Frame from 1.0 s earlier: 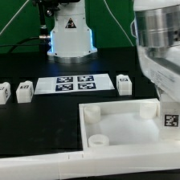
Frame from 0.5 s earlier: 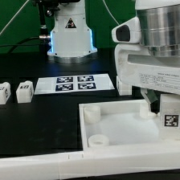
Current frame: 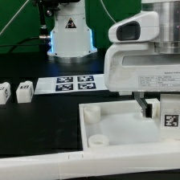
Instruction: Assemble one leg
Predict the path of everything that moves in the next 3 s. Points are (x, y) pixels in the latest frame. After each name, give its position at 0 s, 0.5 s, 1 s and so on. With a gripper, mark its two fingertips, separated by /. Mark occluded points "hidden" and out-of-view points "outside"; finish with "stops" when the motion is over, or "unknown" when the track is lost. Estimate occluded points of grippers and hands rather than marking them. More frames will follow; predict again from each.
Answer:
robot gripper: (149, 117)/(178, 117) (157, 117)/(178, 120) (164, 118)/(177, 123) (170, 119)/(176, 127) (169, 116)/(178, 130) (170, 100)/(178, 117) (172, 90)/(178, 107)

